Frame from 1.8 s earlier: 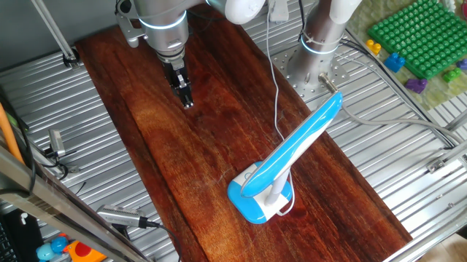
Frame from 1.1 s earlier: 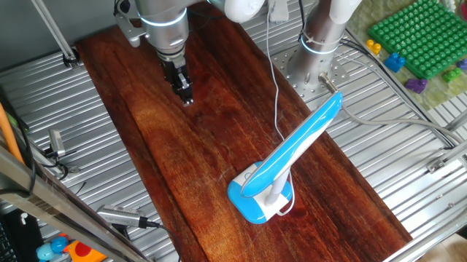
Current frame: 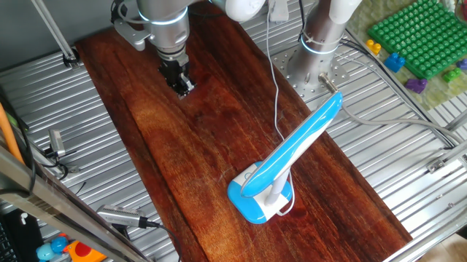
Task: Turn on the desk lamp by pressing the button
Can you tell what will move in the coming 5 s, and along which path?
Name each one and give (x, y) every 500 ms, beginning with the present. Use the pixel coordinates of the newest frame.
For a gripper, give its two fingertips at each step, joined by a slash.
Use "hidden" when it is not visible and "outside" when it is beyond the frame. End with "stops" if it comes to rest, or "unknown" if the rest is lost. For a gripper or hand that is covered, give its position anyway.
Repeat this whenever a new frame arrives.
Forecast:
gripper: (181, 97)/(181, 97) (181, 96)/(181, 96) (181, 97)/(181, 97) (173, 105)/(173, 105) (170, 108)/(170, 108) (170, 118)/(170, 118) (172, 128)/(172, 128) (178, 134)/(178, 134) (186, 140)/(186, 140) stops

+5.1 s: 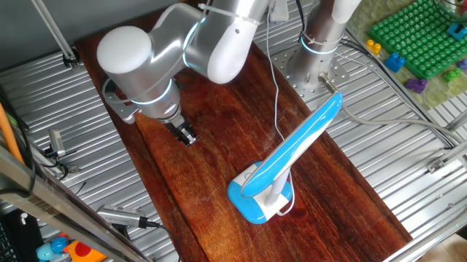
gripper: (189, 141)/(189, 141) (189, 140)/(189, 140) (190, 140)/(190, 140) (189, 140)/(189, 140) (189, 140)/(189, 140) (189, 140)/(189, 140) (189, 140)/(189, 140) (189, 140)/(189, 140) (192, 144)/(192, 144) (204, 152)/(204, 152) (214, 152)/(214, 152)

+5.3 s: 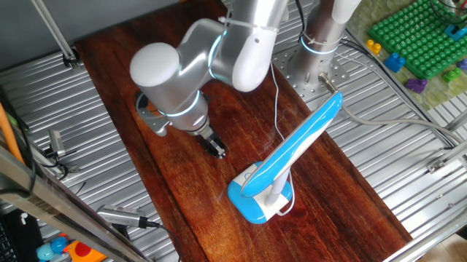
gripper: (219, 155)/(218, 154) (226, 161)/(222, 157) (231, 165)/(224, 158) (236, 167)/(228, 159) (241, 169)/(233, 161) (245, 172)/(237, 165) stops

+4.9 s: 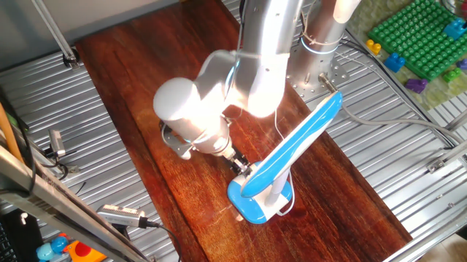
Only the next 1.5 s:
gripper: (248, 173)/(240, 166) (246, 171)/(238, 163) (234, 165)/(230, 160) (215, 156)/(215, 156)

